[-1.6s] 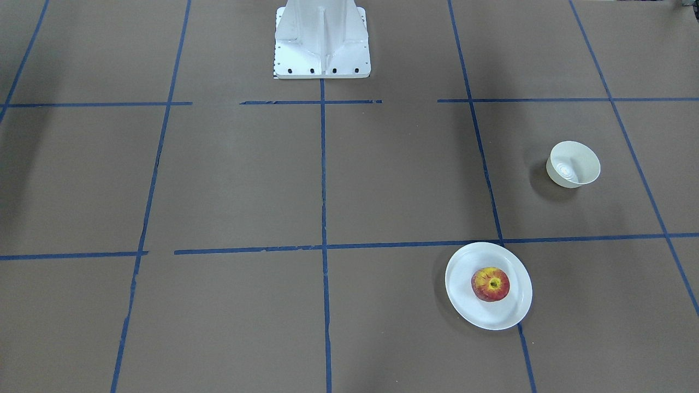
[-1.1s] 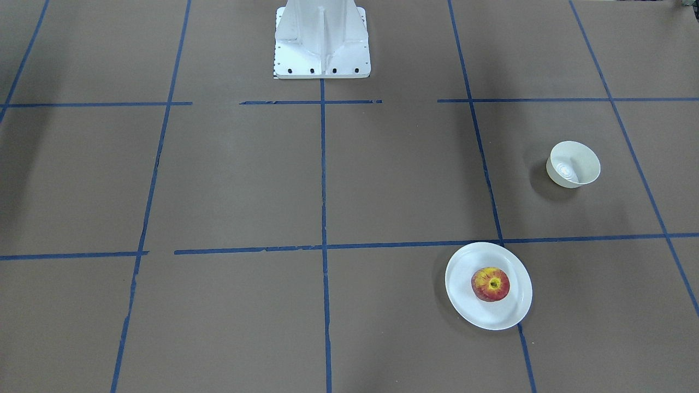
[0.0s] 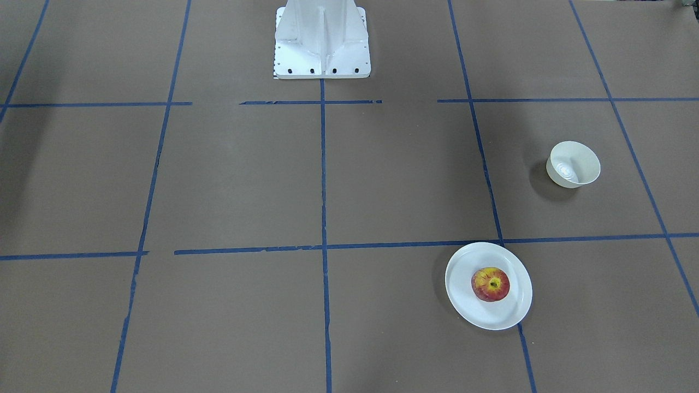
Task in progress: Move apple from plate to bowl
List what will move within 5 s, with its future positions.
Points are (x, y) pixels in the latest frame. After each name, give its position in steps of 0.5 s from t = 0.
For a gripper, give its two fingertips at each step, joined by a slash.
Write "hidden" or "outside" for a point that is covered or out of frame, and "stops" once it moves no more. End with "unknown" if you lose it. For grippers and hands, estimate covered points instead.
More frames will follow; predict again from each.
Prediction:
red-yellow apple: (490, 284) (490, 284) (490, 284) (490, 284) (490, 284) (490, 284) (490, 284) (490, 284) (509, 277) (556, 233) (617, 162)
robot's left gripper: outside (661, 207)/(614, 205) (565, 242)/(521, 246) (531, 265)/(490, 272) (519, 273)/(479, 280) (511, 275)/(472, 281) (507, 278)/(469, 283) (500, 279)/(469, 283) (509, 280)/(479, 284) (555, 231)/(523, 232) (623, 162)/(590, 161)

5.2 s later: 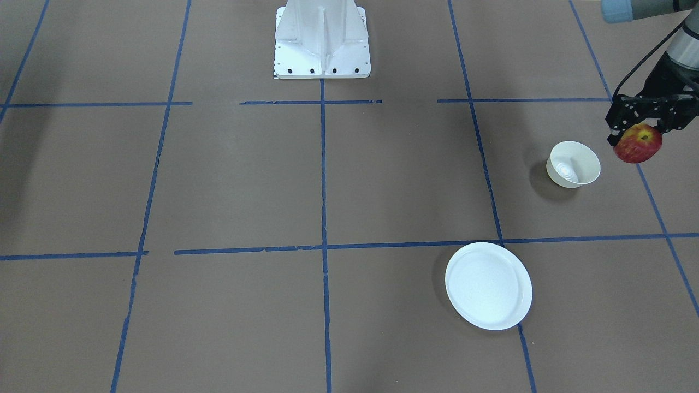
red-yellow apple: (638, 143) (644, 143) (605, 148) (591, 155) (584, 162) (578, 166) (575, 167) stops
robot's left gripper: (644, 146)/(611, 145) (650, 144)/(621, 143) (608, 151)/(582, 150) (588, 156)/(563, 156) (584, 165)/(559, 165) (585, 165)/(556, 165) (587, 162)/(555, 162) (601, 155)/(567, 151) outside/(665, 142) outside outside

